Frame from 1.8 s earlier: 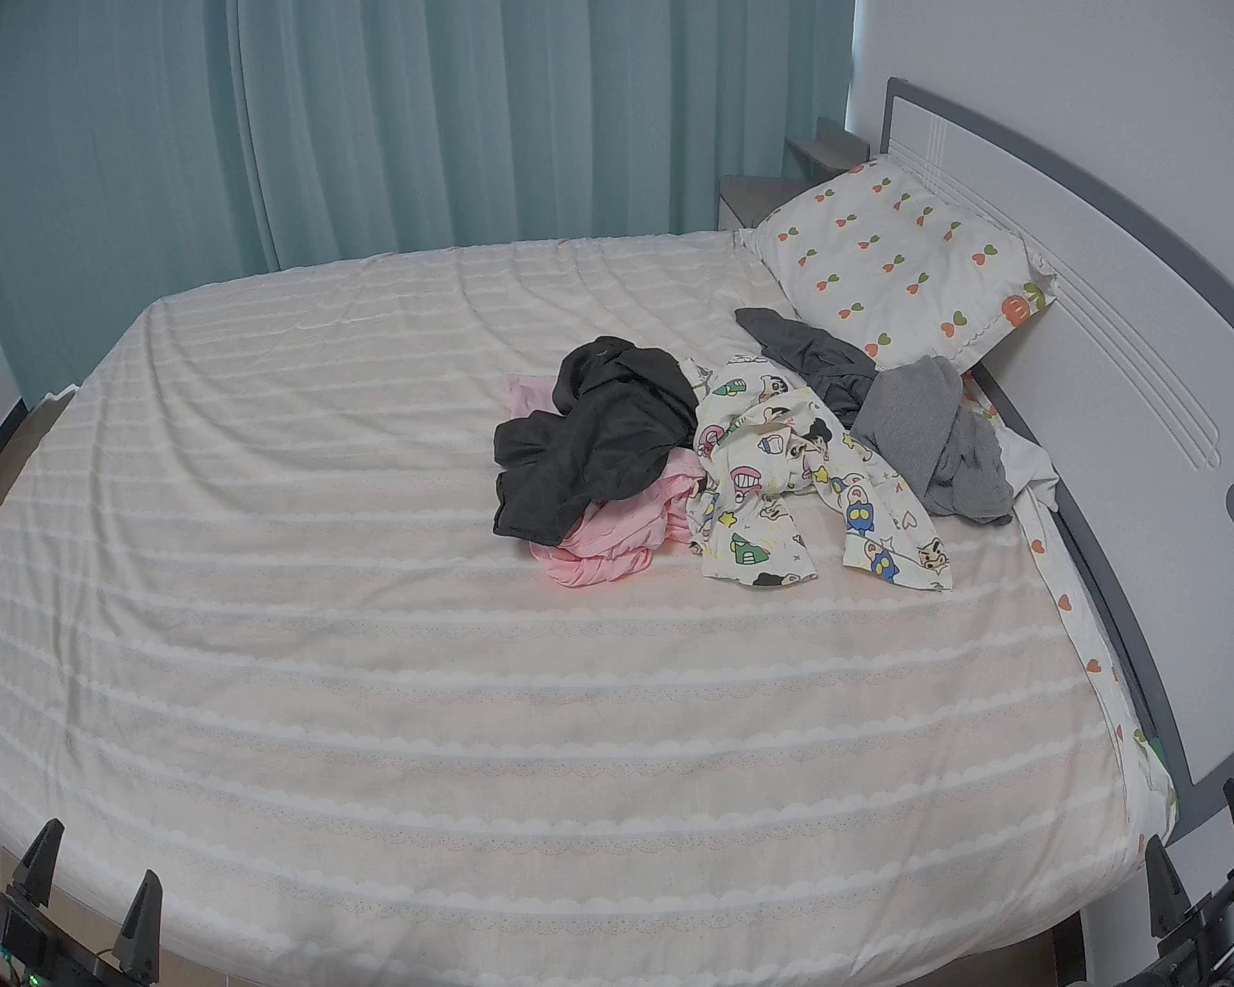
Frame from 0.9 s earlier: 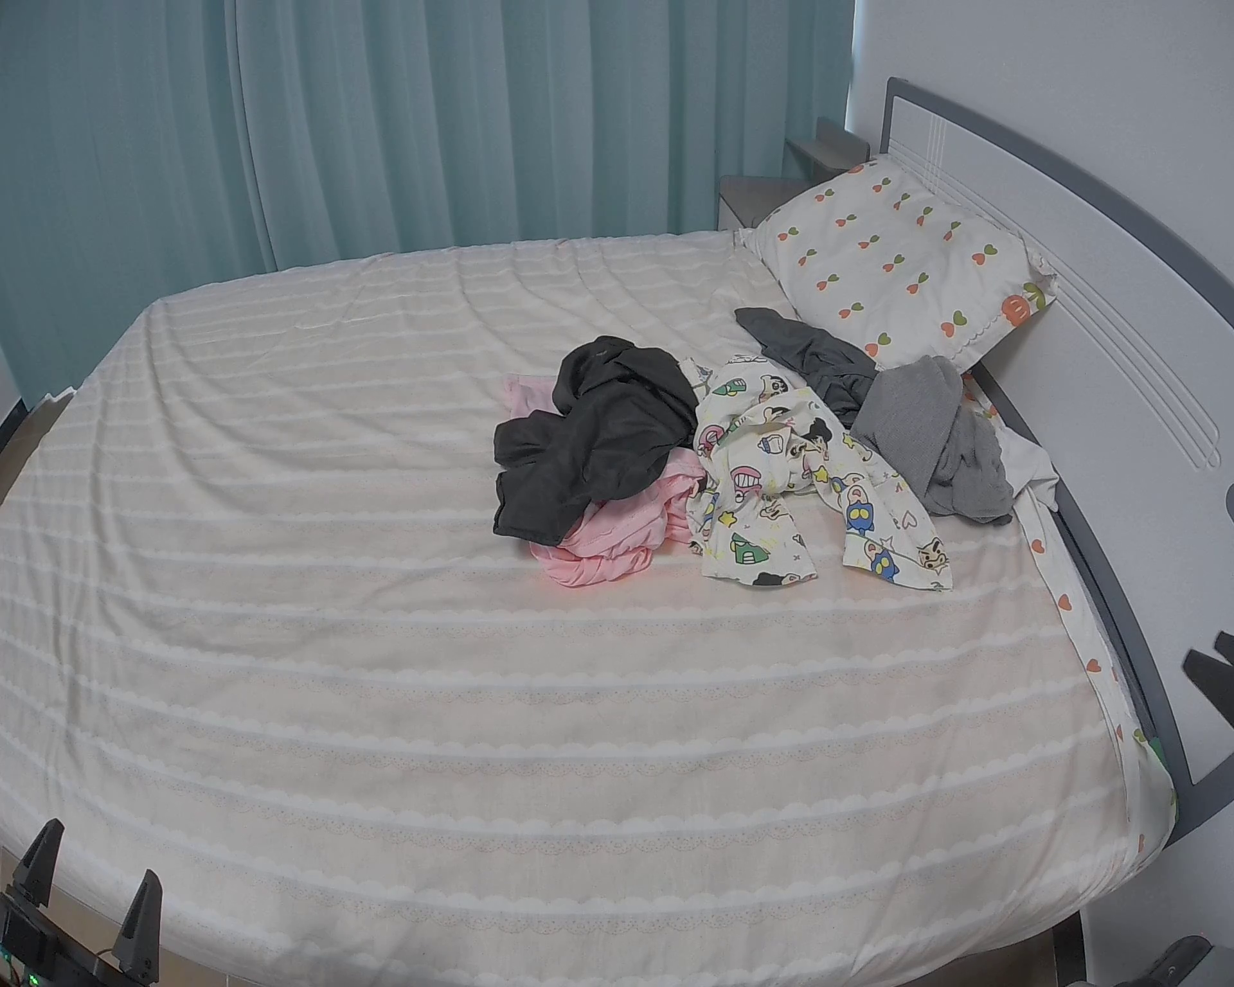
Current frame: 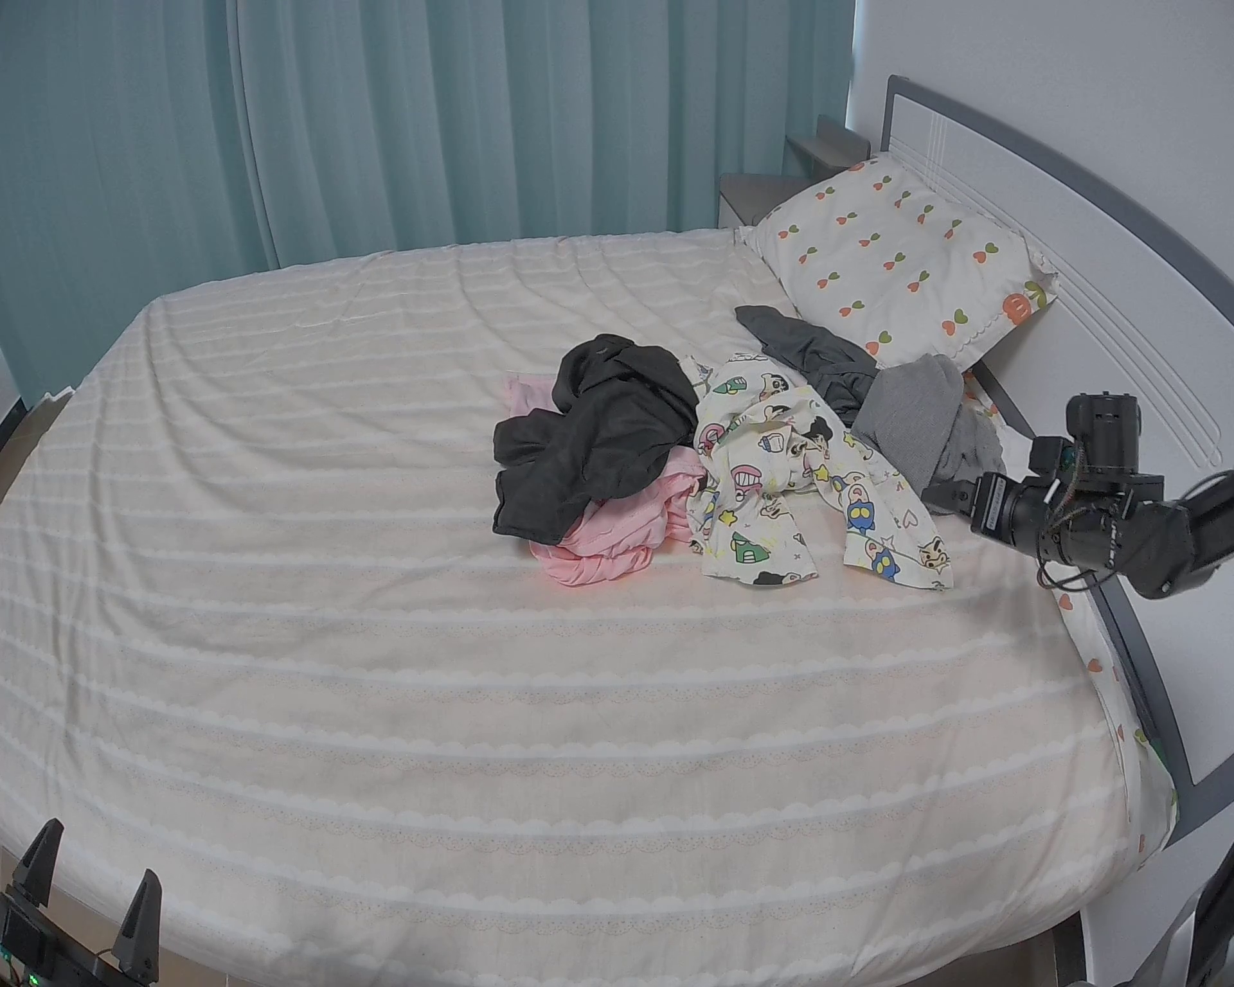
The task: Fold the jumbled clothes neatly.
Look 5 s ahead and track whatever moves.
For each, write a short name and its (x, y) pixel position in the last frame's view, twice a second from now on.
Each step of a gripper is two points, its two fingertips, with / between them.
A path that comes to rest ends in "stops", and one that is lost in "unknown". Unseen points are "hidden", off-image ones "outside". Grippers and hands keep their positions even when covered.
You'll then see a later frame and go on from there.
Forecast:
white cartoon-print pajama shirt: (794, 472) (794, 472) (794, 472) (794, 472) (792, 473) (793, 483) (801, 492) (829, 470) (868, 432) (858, 422) (846, 408)
robot's left gripper: (61, 824)/(150, 872) (61, 824)/(150, 872) (61, 824)/(150, 872) (61, 824)/(150, 872) (61, 824)/(150, 872) (62, 824)/(151, 873) (11, 749)/(88, 814) (129, 588)/(212, 658) (449, 687)/(546, 758) (584, 687)/(699, 741) (619, 682)/(739, 713)
robot's right gripper: (925, 497)/(990, 524) (925, 500)/(986, 526) (890, 527)/(951, 549) (876, 537)/(936, 557) (891, 549)/(894, 550) (890, 577)/(894, 578) (906, 570)/(910, 572) (918, 448)/(920, 450) (925, 182)/(926, 188) (911, 14)/(912, 22) outside

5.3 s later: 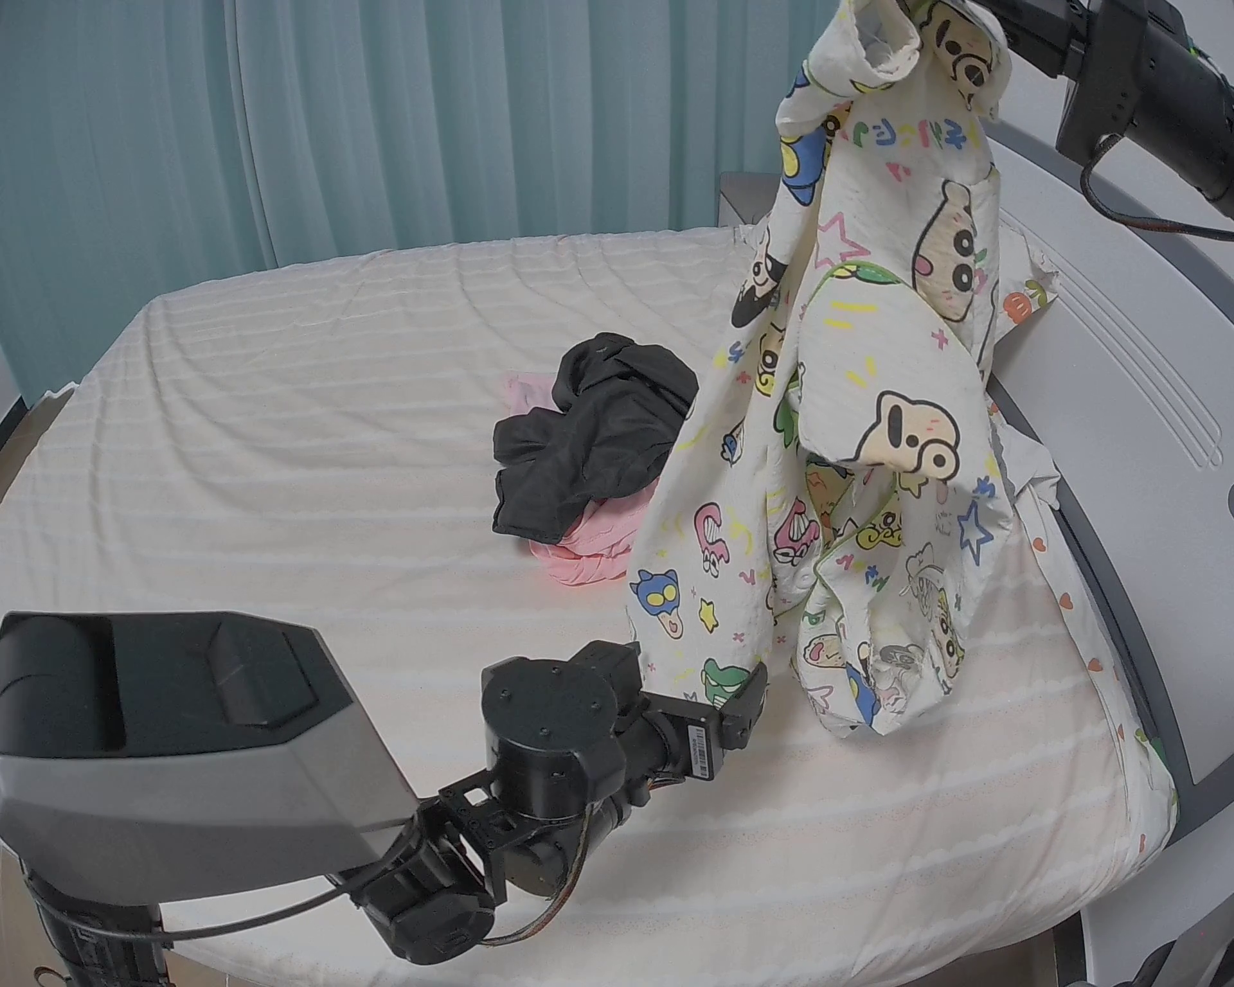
white cartoon-print pajama shirt: (848, 389) (852, 395) (868, 409) (787, 462) (755, 454) (734, 432) (716, 417) (710, 433) (696, 440) (677, 433) (668, 440)
robot's left gripper: (634, 650)/(753, 668) (677, 641)/(731, 647) (661, 667)/(667, 668) (456, 425)/(462, 424) (297, 174)/(303, 170) (244, 270)/(248, 267) (221, 322)/(225, 319) (194, 328)/(198, 325) (181, 337)/(185, 334) (161, 335)/(165, 332) (158, 349)/(162, 346)
robot's right gripper: outside outside outside (1028, 138)/(1030, 144) (1118, 155)/(1119, 161) (1181, 120)/(1180, 126) (1209, 128)/(1208, 134) (1213, 138)/(1212, 144) (1203, 140)/(1202, 147) (1173, 132)/(1172, 139) (1166, 138)/(1165, 145)

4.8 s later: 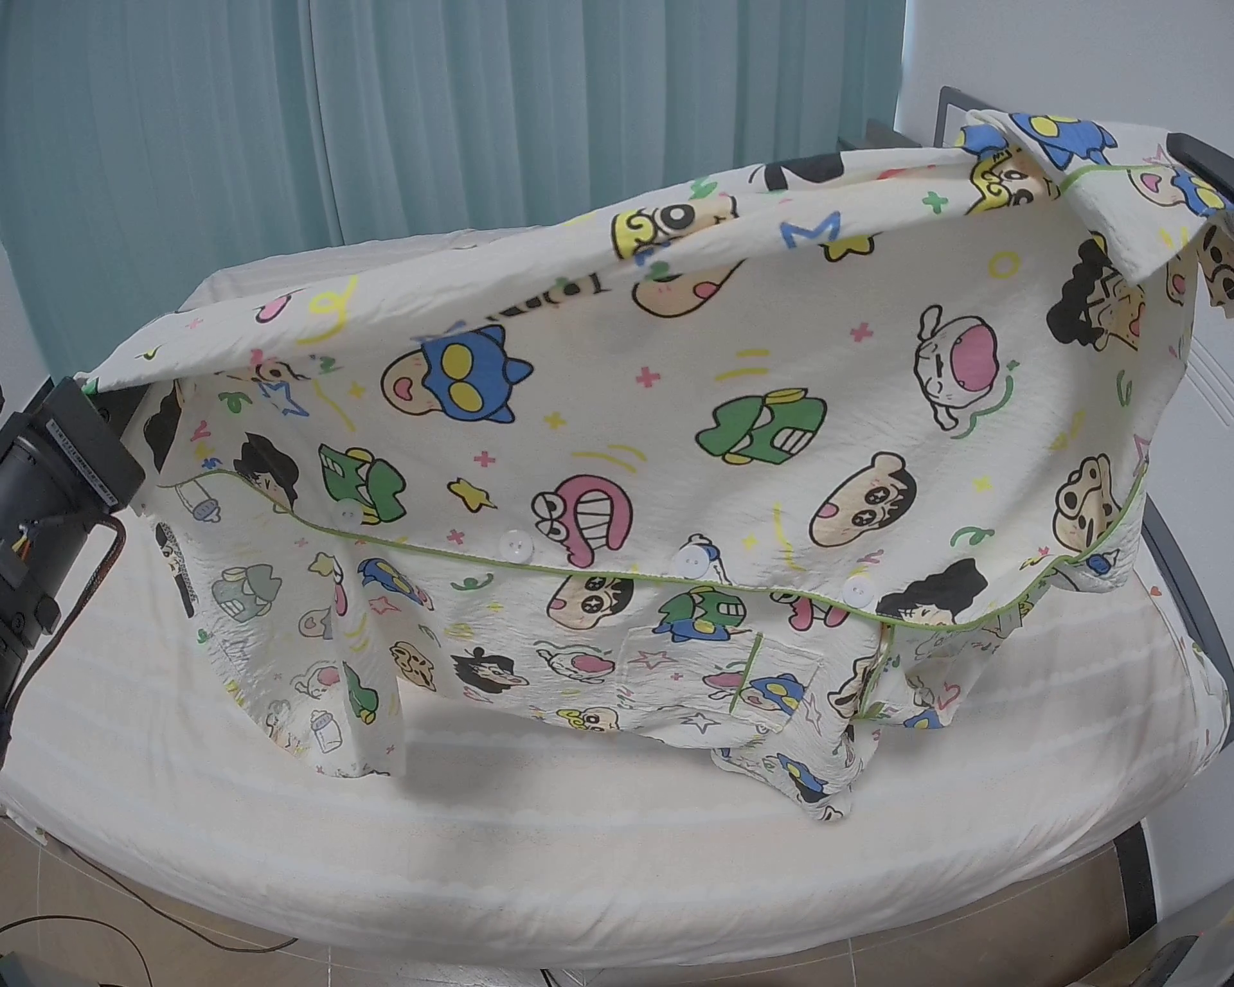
white cartoon-print pajama shirt: (665, 440) (671, 440) (681, 441) (693, 504) (686, 615) (669, 649) (651, 671) (635, 691) (629, 697) stops
robot's left gripper: (161, 344)/(165, 341) (159, 370)/(163, 367) (143, 405)/(146, 402) (141, 441)/(145, 439) (239, 566)/(244, 565) (328, 585)/(333, 584) (376, 542)/(380, 540) (400, 539)/(414, 533) (345, 555)/(414, 520) (299, 533)/(361, 493) (288, 562)/(349, 522)
robot's right gripper: (1167, 134)/(1166, 141) (1182, 139)/(1180, 146) outside outside (1073, 266)/(1073, 271) (979, 358)/(980, 361) (893, 385)/(895, 387) (825, 415)/(841, 430) (811, 402)/(854, 448) (833, 425)/(873, 475) (852, 448)/(901, 486)

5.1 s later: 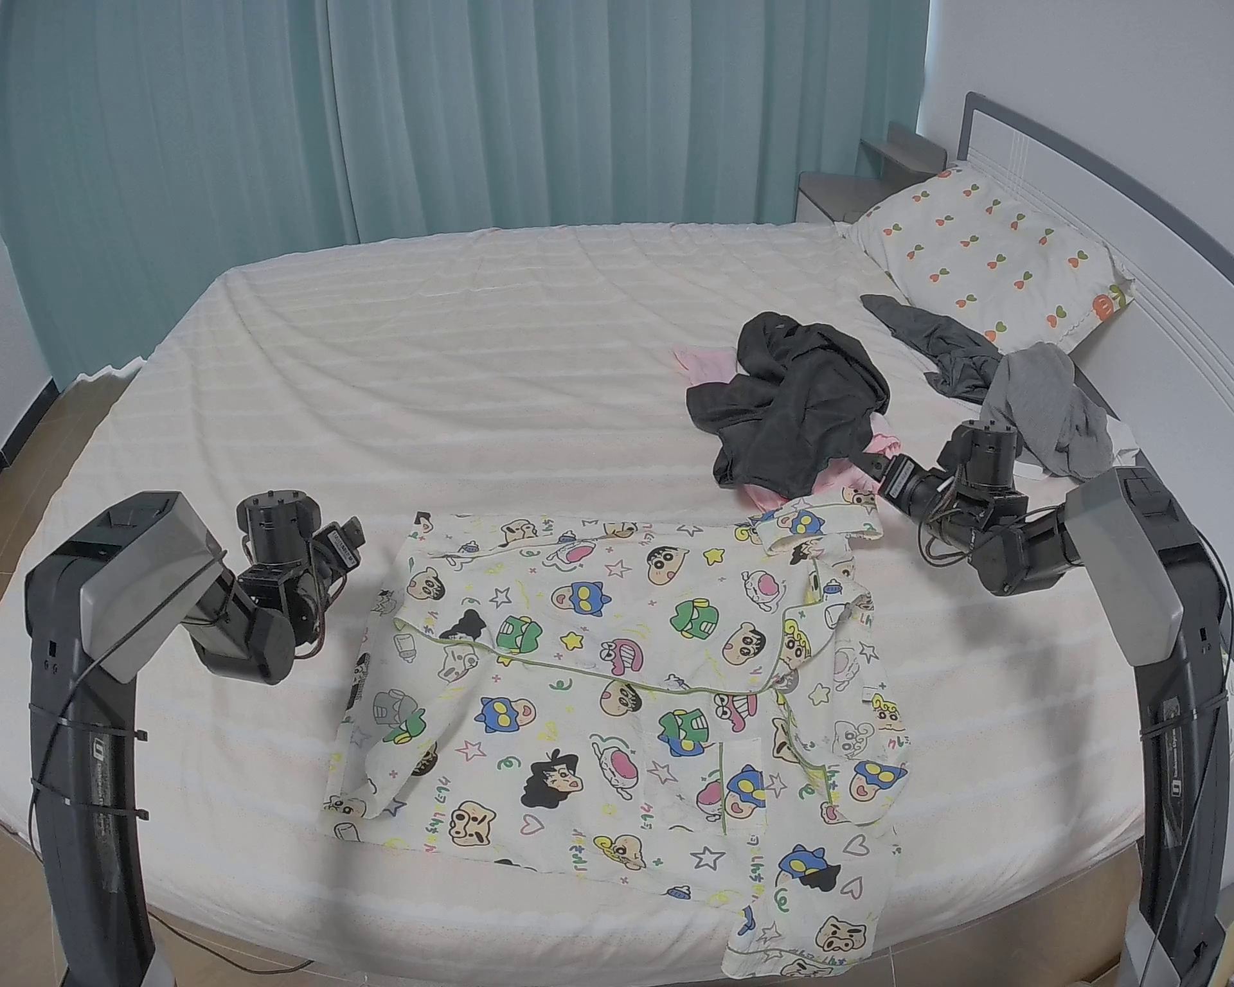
robot's left gripper: (289, 567)/(350, 527) (307, 644)/(359, 588) (290, 645)/(331, 582) (289, 670)/(330, 608) (289, 674)/(330, 612) (292, 679)/(334, 618) (294, 681)/(336, 620) (307, 685)/(351, 626) (341, 728)/(398, 680) (366, 783)/(427, 734) (363, 764)/(414, 701)
robot's right gripper: (857, 460)/(905, 498) (892, 583)/(930, 611) (871, 628)/(911, 647) (831, 659)/(874, 669) (847, 666)/(863, 670) (898, 644)/(900, 645) (945, 620)/(947, 621) (963, 622)/(965, 623) (999, 601)/(1035, 641) (1085, 599)/(1108, 650) (1086, 606)/(1107, 654)

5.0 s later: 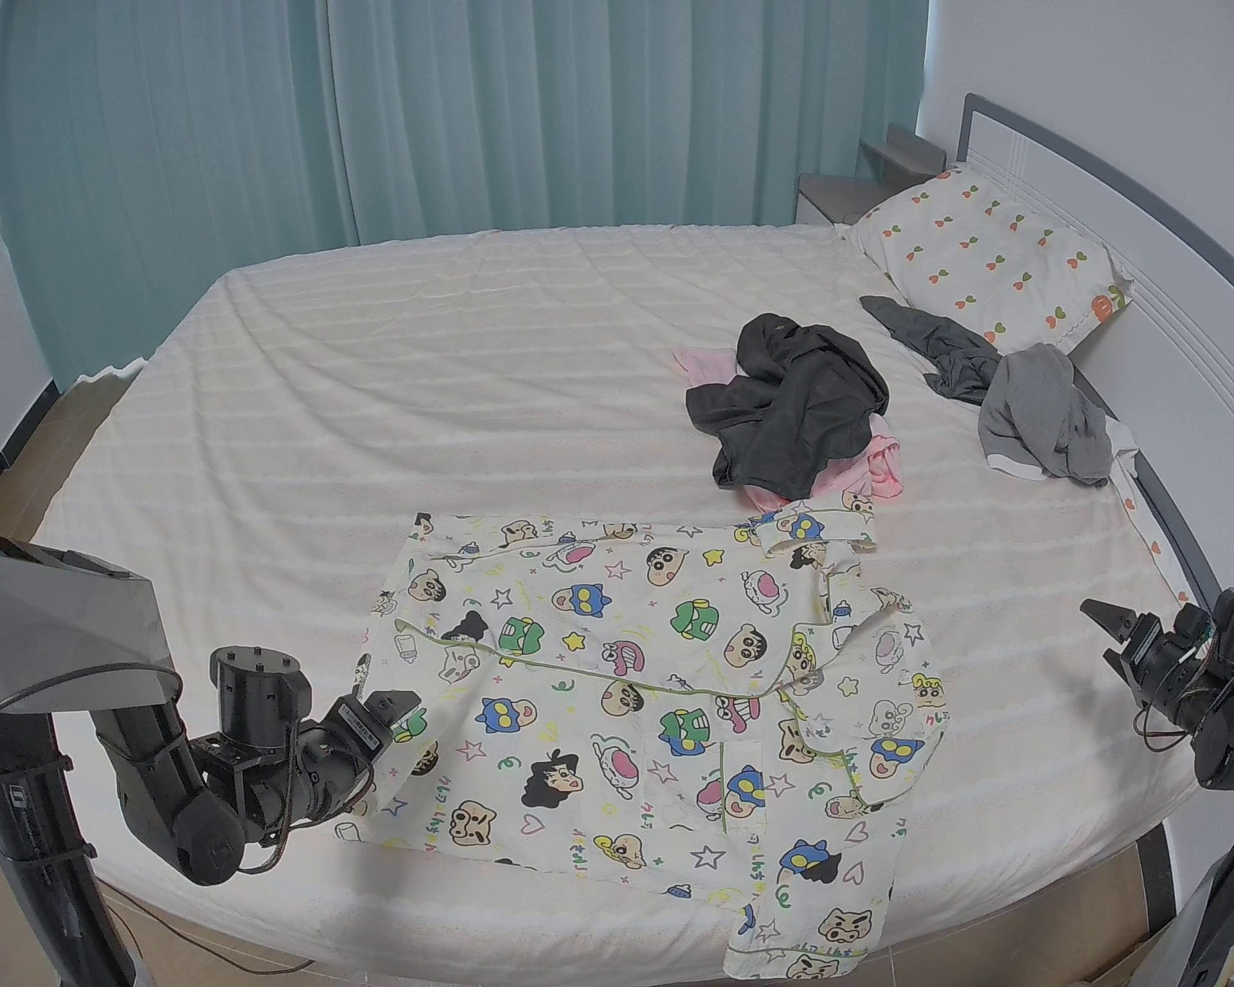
white cartoon-print pajama shirt: (640, 709) (640, 709) (639, 709) (637, 709) (637, 709) (637, 709) (638, 709) (638, 709) (638, 737) (639, 771) (640, 775)
robot's left gripper: (363, 764)/(414, 701) (368, 777)/(415, 711) (391, 746)/(409, 712) (371, 706)/(373, 703) (350, 665)/(352, 662) (334, 664)/(336, 661) (310, 683)/(350, 631) (296, 625)/(343, 562) (301, 584)/(348, 520) (340, 580)/(395, 525) (415, 595)/(472, 540)
robot's right gripper: (1086, 606)/(1107, 654) (1087, 602)/(1106, 650) (1085, 605)/(1104, 653) (1085, 606)/(1104, 654) (1085, 606)/(1104, 654) (1086, 604)/(1105, 652) (1083, 606)/(1102, 653) (1082, 609)/(1101, 656) (1066, 610)/(1086, 655) (1049, 617)/(1071, 660) (1048, 631)/(1070, 674)

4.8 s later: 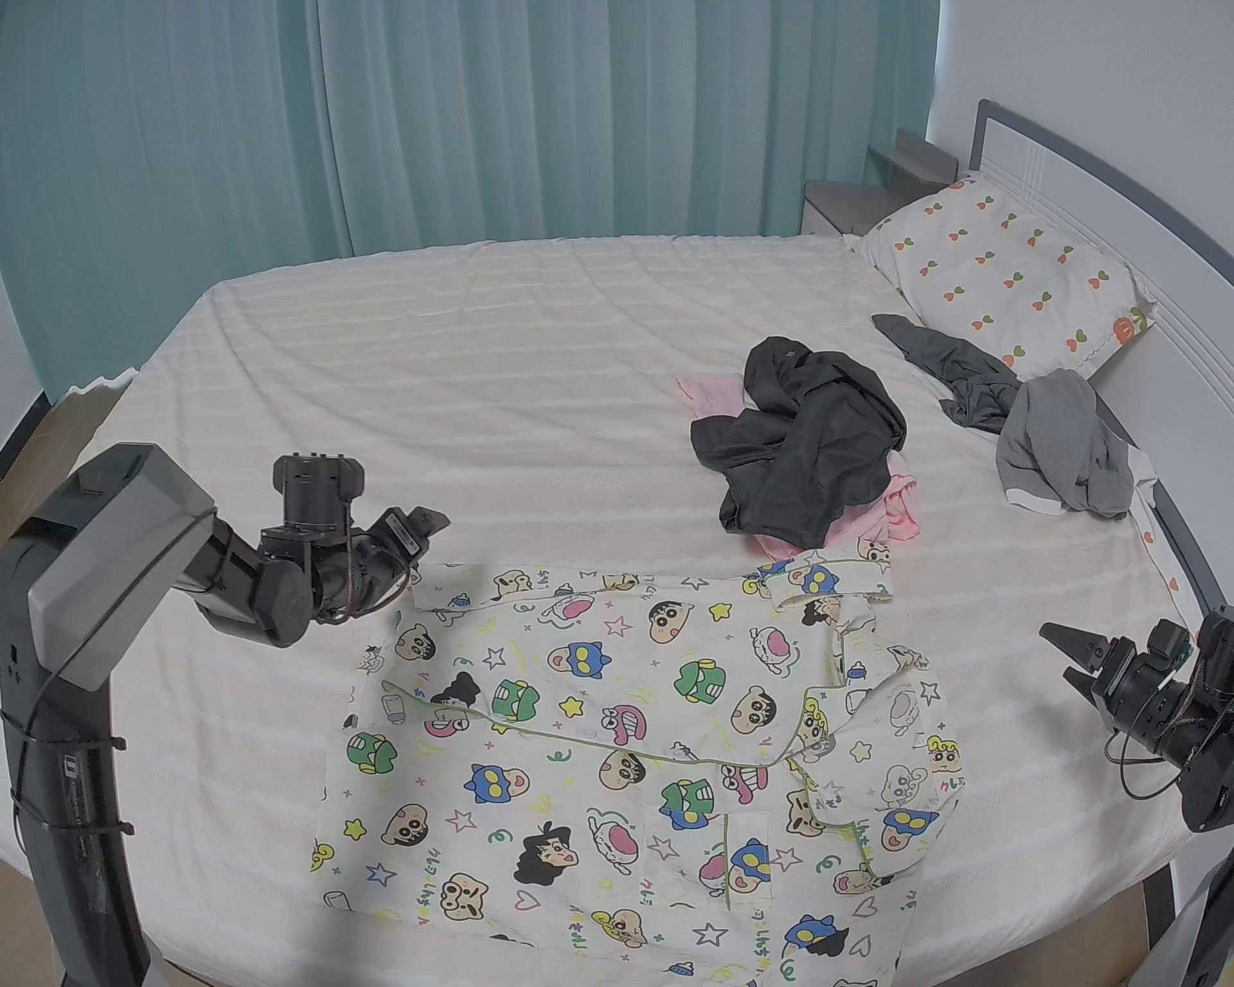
robot's left gripper: (388, 583)/(444, 527) (427, 614)/(481, 555) (414, 579)/(468, 515) (436, 613)/(494, 552) (441, 626)/(498, 567) (433, 565)/(480, 501) (387, 501)/(427, 435) (455, 564)/(509, 498) (495, 602)/(553, 539) (495, 605)/(550, 543) (450, 572)/(497, 511)
robot's right gripper: (1046, 629)/(1068, 672) (1048, 632)/(1070, 675) (1046, 635)/(1069, 678) (1047, 635)/(1069, 678) (1045, 636)/(1067, 679) (1043, 635)/(1065, 677) (1038, 638)/(1061, 678) (1038, 642)/(1062, 683) (1039, 642)/(1062, 683) (1038, 645)/(1061, 686) (1035, 652)/(1059, 692)

